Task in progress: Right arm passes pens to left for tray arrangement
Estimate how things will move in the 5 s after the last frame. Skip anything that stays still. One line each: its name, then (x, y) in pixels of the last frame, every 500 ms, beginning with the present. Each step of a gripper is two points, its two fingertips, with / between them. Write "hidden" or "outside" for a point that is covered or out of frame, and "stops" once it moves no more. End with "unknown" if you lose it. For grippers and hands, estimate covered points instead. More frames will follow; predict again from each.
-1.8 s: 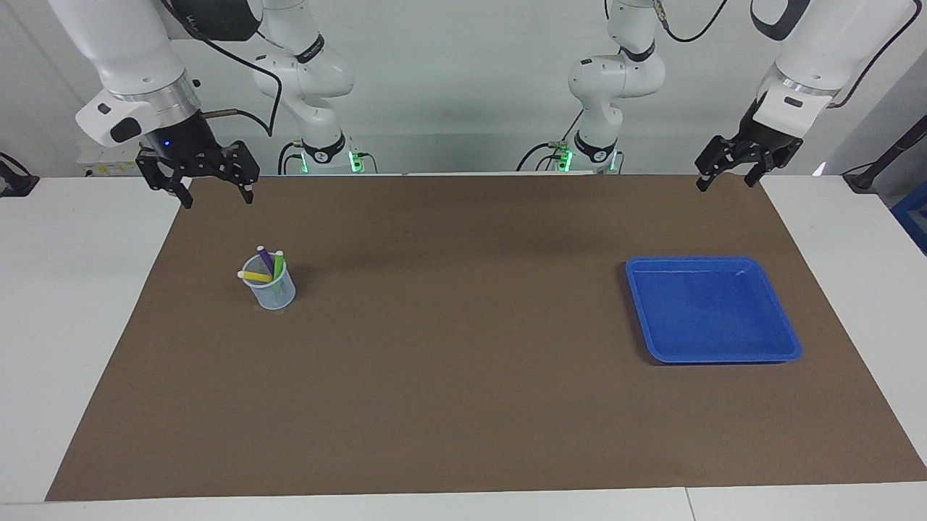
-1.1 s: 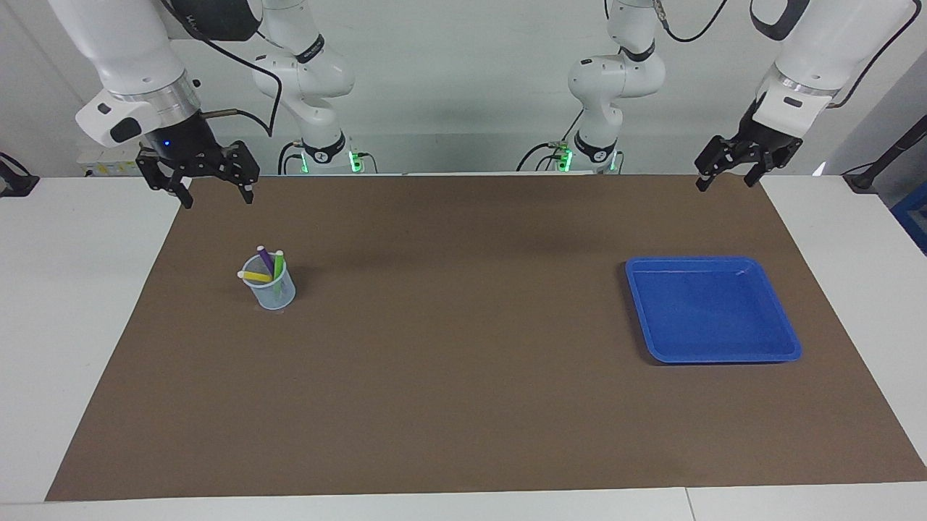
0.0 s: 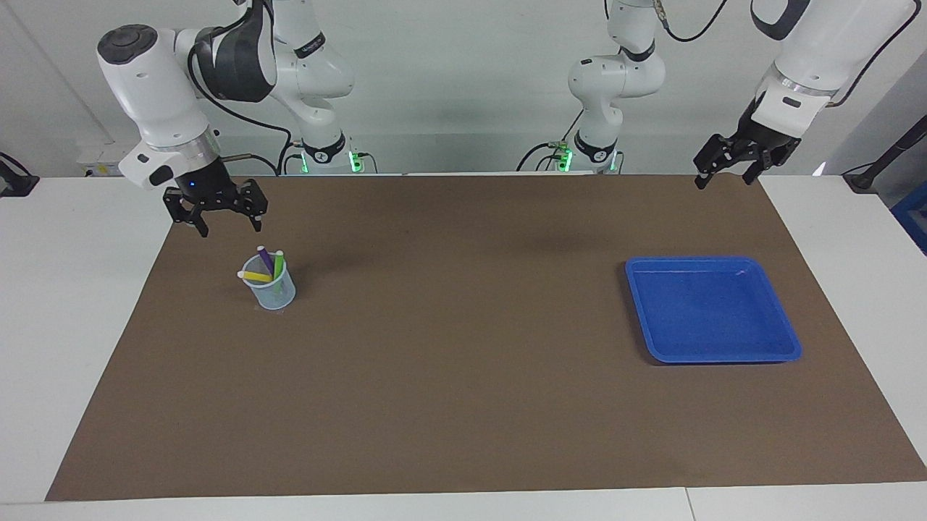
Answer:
yellow pen: (262, 278) (262, 278) (262, 278) (262, 278) (262, 278) (263, 277) (264, 275) (259, 266) (254, 253) (281, 239) (350, 227)
robot's left gripper: (702, 184)/(747, 180) (698, 181)/(743, 177) (693, 174)/(737, 170) (654, 169)/(699, 167) (610, 174)/(631, 159) (605, 192)/(602, 167) (586, 193)/(583, 167) (568, 198)/(555, 169) (537, 208)/(517, 181) stops
robot's right gripper: (208, 235)/(257, 230) (221, 248)/(253, 249) (233, 271)/(258, 275) (236, 275)/(256, 278) (233, 275)/(249, 278) (235, 275)/(251, 278) (240, 275)/(248, 276) (222, 251)/(231, 251) (222, 247)/(231, 246) (239, 237)/(247, 235) (322, 223)/(330, 223)

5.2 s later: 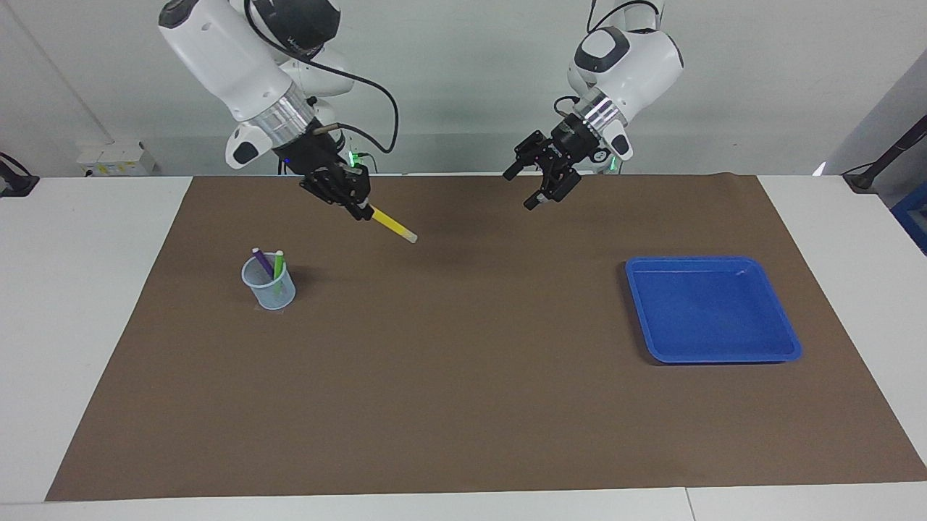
yellow pen: (390, 224) (428, 211) (467, 198) (471, 187) (471, 185) (471, 185) (474, 179) (477, 174) (478, 174) (510, 180) (554, 182)
robot's left gripper: (526, 206)/(505, 178) (499, 194)/(482, 167) (487, 194)/(466, 169) (477, 200)/(457, 175) (464, 196)/(449, 175) (462, 191)/(448, 169) (458, 189)/(448, 174) (461, 180)/(458, 175) (461, 179)/(458, 174) (493, 184)/(493, 180) (538, 181)/(543, 180)
robot's right gripper: (363, 217)/(370, 217) (427, 204)/(434, 204) (444, 191)/(451, 190) (446, 176)/(454, 175) (446, 176)/(453, 176) (447, 177)/(454, 176) (447, 177)/(454, 176) (450, 176)/(451, 176) (431, 186)/(436, 185) (327, 214)/(363, 208) (270, 231)/(309, 226)

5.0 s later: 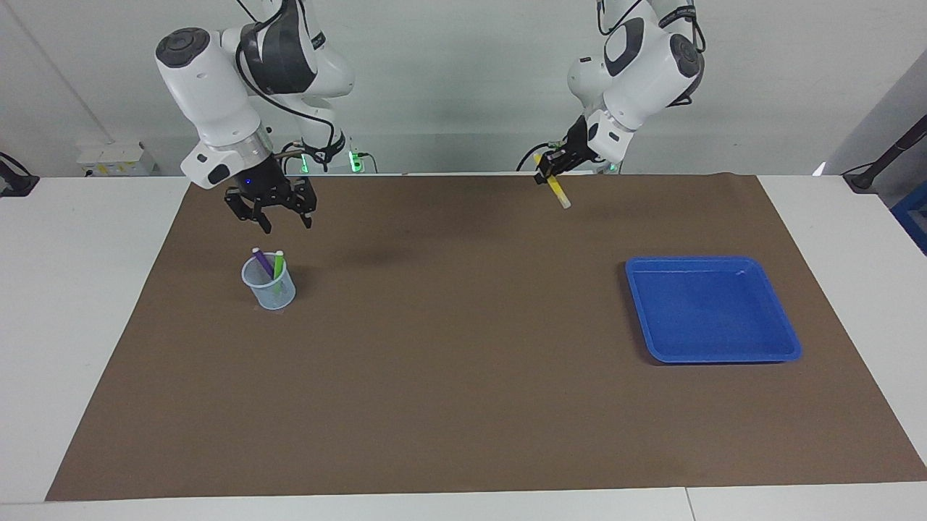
yellow pen: (553, 182) (605, 199) (647, 250) (658, 288) (663, 301) stops
purple pen: (269, 271) (269, 271) (269, 271) (269, 271) (266, 271) (259, 263) (255, 234) (319, 221) (401, 211) (445, 210) (466, 210)
robot's left gripper: (538, 181)/(543, 180) (598, 199)/(605, 200) (637, 245)/(643, 245) (647, 282)/(654, 282) (652, 301)/(659, 301) (654, 303)/(661, 302) (642, 302)/(675, 301) (650, 295)/(685, 292) (622, 272)/(652, 261) (572, 233)/(589, 220) (551, 226)/(556, 208)
robot's right gripper: (270, 231)/(309, 226) (244, 241)/(275, 233) (240, 252)/(266, 243) (247, 259)/(268, 250) (254, 258)/(261, 255) (249, 254)/(257, 251) (242, 219)/(250, 215) (301, 195)/(310, 191) (393, 185)/(402, 181) (436, 183)/(445, 180) (454, 188)/(462, 185)

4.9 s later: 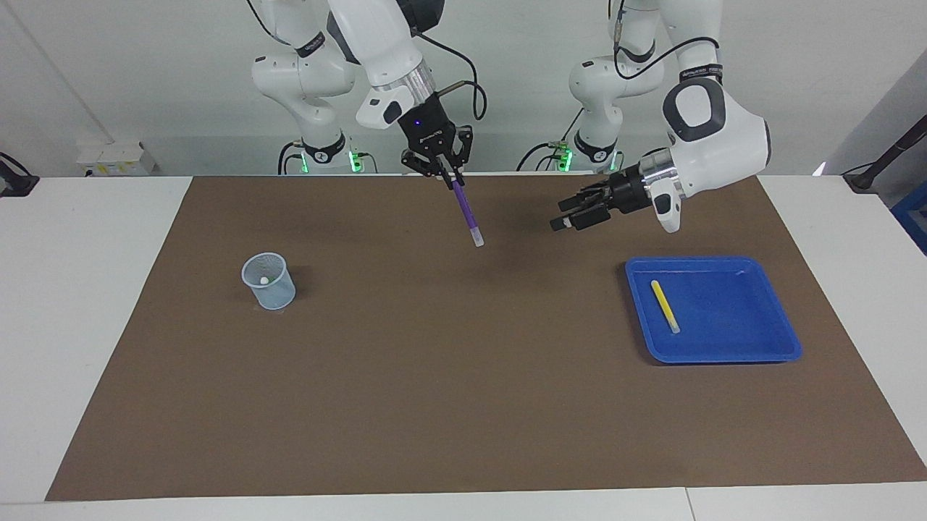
purple pen: (466, 210) (465, 211) (465, 211) (465, 211) (465, 211) (462, 211) (462, 211) (462, 213) (476, 214) (504, 217) (569, 231)
robot's left gripper: (553, 226)/(560, 208) (519, 225)/(519, 208) (483, 219)/(482, 203) (466, 217)/(465, 203) (461, 217)/(460, 209) (456, 217)/(456, 214) (454, 216)/(454, 213) (454, 216)/(454, 213) (460, 219)/(463, 217) (491, 217)/(497, 217) (557, 229)/(564, 229)
robot's right gripper: (453, 188)/(462, 184) (453, 189)/(461, 186) (453, 189)/(461, 186) (453, 189)/(461, 186) (452, 189)/(461, 186) (450, 191)/(459, 188) (443, 194)/(457, 190) (385, 213)/(429, 197) (326, 246)/(358, 236) (268, 282)/(292, 274) (261, 285)/(284, 277)

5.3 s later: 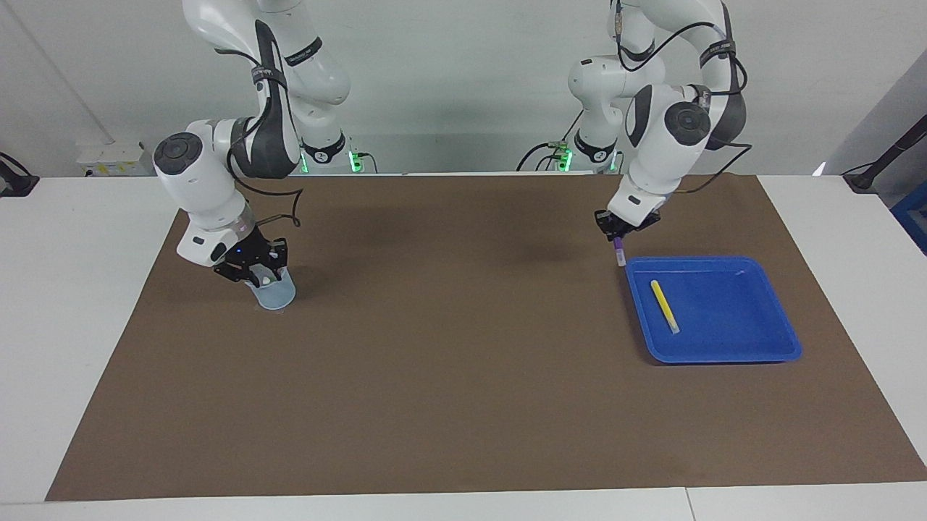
purple pen: (617, 242) (673, 256) (690, 278) (693, 298) stops
green pen: (271, 287) (271, 287) (271, 285) (271, 272) (299, 234) (396, 229) (457, 232) (487, 232) (489, 236) stops
robot's left gripper: (601, 238)/(608, 237) (661, 250)/(669, 250) (683, 276)/(691, 275) (687, 298)/(694, 298) (687, 304)/(703, 302) (675, 303)/(709, 298) (670, 288)/(699, 275) (616, 277)/(629, 248) (579, 259)/(577, 222) (529, 255)/(522, 216) (508, 259)/(495, 223)
robot's right gripper: (259, 285)/(280, 278) (260, 285)/(277, 280) (263, 284)/(272, 282) (253, 273)/(261, 271) (275, 233)/(285, 231) (381, 228)/(389, 228) (438, 227)/(445, 227) (465, 227)/(470, 227) (465, 229)/(471, 229) (473, 229)/(479, 230) (473, 230)/(479, 230)

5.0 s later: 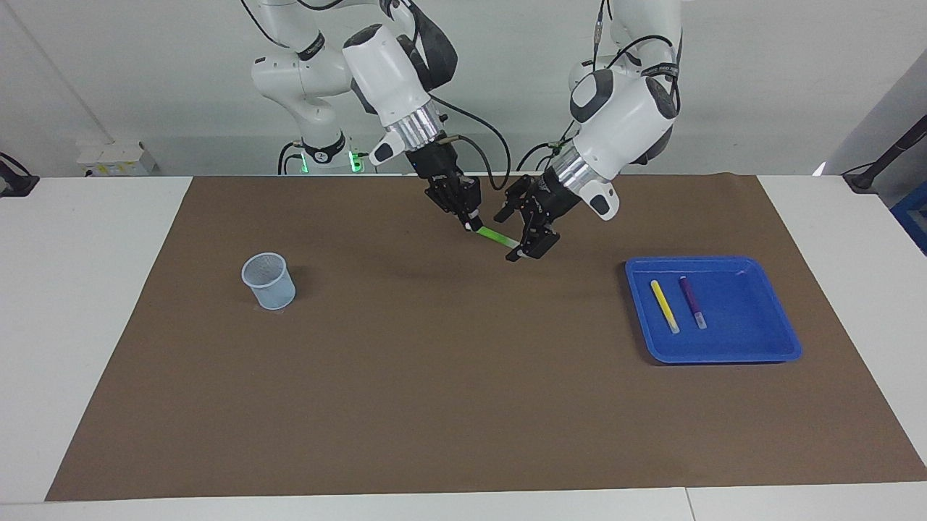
green pen: (495, 236) (495, 237) (494, 237) (494, 237) (497, 236) (518, 232) (580, 228) (653, 237) (697, 259) (726, 288) (727, 302)
robot's left gripper: (508, 259)/(495, 223) (498, 257)/(487, 225) (490, 251)/(484, 234) (487, 245)/(485, 238) (489, 245)/(487, 238) (505, 237)/(507, 232) (571, 230)/(576, 228) (645, 237)/(652, 236) (704, 256)/(711, 256) (720, 286)/(727, 286) (720, 302)/(727, 302)
robot's right gripper: (473, 230)/(479, 230) (473, 230)/(478, 230) (472, 230)/(477, 230) (471, 231)/(477, 231) (453, 231)/(476, 231) (400, 235)/(441, 233) (339, 219)/(387, 215) (261, 206)/(314, 198) (241, 217)/(294, 209) (241, 217)/(294, 209) (217, 216)/(270, 212)

